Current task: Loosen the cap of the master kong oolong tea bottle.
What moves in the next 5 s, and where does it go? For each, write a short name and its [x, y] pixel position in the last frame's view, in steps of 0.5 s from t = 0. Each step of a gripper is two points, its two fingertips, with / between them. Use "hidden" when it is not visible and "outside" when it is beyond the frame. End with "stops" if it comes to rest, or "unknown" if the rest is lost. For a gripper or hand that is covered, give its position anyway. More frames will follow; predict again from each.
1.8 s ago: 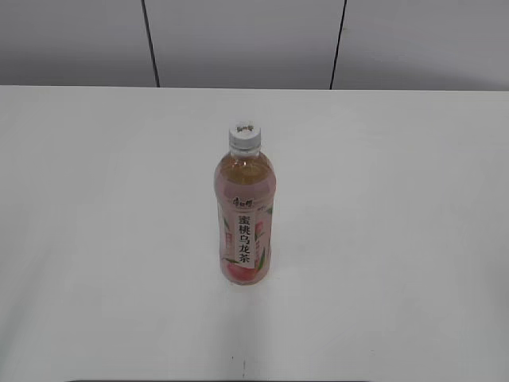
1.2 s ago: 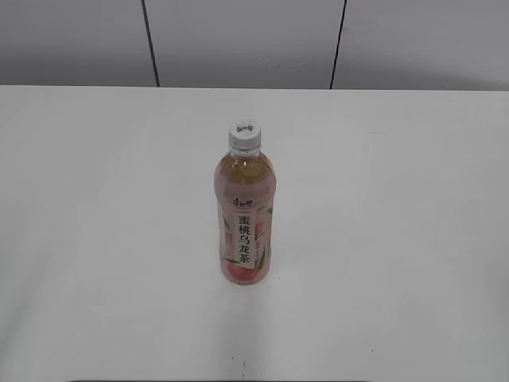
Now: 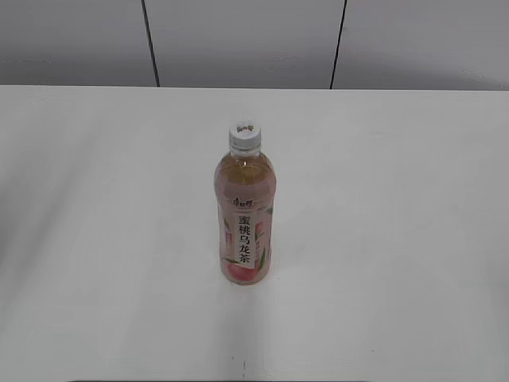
left gripper: outside outside [66, 88]/[24, 88] [117, 120]/[70, 116] [164, 146]/[125, 125] [180, 197]/[141, 168] [205, 244]/[174, 200] [241, 224]/[209, 174] [271, 196]/[235, 151] [285, 186]/[249, 145] [286, 194]/[253, 155]

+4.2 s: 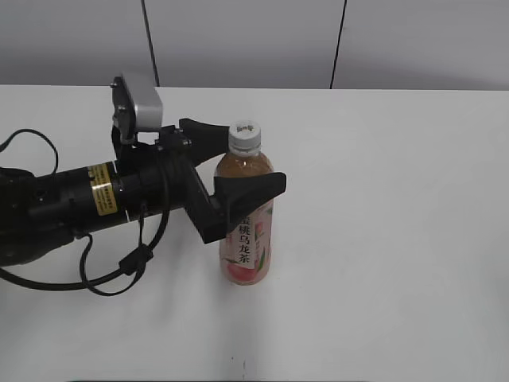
left gripper: [285, 182]/[247, 139] [285, 190]/[251, 150] [286, 198]/[256, 160] [287, 203]/[258, 165] [287, 204]/[258, 165] [288, 208]/[260, 167] [289, 212]/[261, 168] stops

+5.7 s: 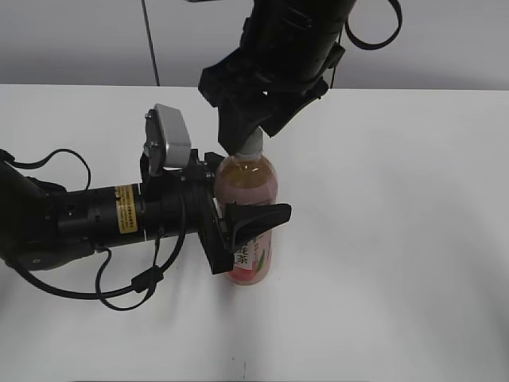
right gripper: [227, 150]/[269, 133] [230, 149]/[258, 134] [236, 153]/[253, 132] [246, 158]/[243, 129] [254, 158]/[229, 134] [260, 157]/[223, 141] [260, 157]/[222, 142] [256, 159]/[220, 135] [243, 151]/[235, 123] [229, 142]/[251, 111] [217, 132]/[266, 106]

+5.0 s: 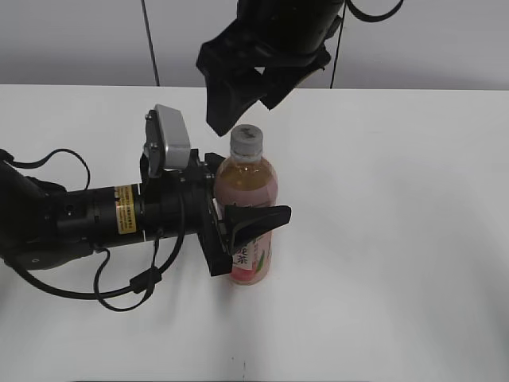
white bottle cap: [247, 138] [247, 138] [247, 138] [247, 138] [247, 138] [246, 138] [246, 134] [249, 124] [251, 114] [310, 98] [402, 124]
right gripper: [216, 131]/[267, 106] [224, 141]/[267, 122] [231, 149]/[265, 134] [235, 151]/[257, 133] [243, 155]/[247, 130] [253, 156]/[232, 129] [257, 152]/[225, 129] [259, 142]/[228, 117] [261, 132]/[230, 105] [313, 115]/[305, 87] [392, 138]/[412, 117]

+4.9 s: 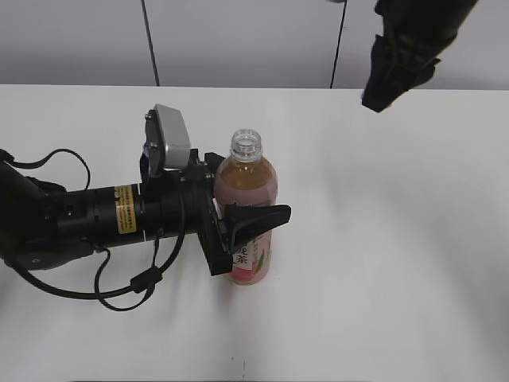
white bottle cap: [382, 92] [462, 223] [441, 259] [433, 265] stops
left gripper: [289, 213]/[262, 169] [289, 213]/[262, 169] [289, 213]/[262, 169] [289, 213]/[262, 169] [289, 213]/[262, 169] [289, 213]/[262, 169] [290, 216]/[261, 167] [292, 221]/[259, 165] [293, 202]/[261, 152] [295, 159]/[260, 112] [283, 102]/[240, 61]
right gripper: [372, 108]/[391, 84] [450, 231]/[473, 216] [432, 266]/[453, 250] [432, 260]/[472, 248] outside outside outside outside outside outside outside

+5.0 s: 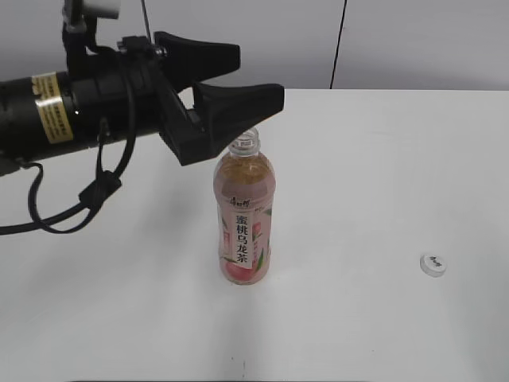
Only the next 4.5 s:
left gripper: [282, 97]/[239, 57] [258, 70]/[208, 30] [216, 34]/[171, 15] [177, 0]/[135, 0] outside outside outside outside outside outside

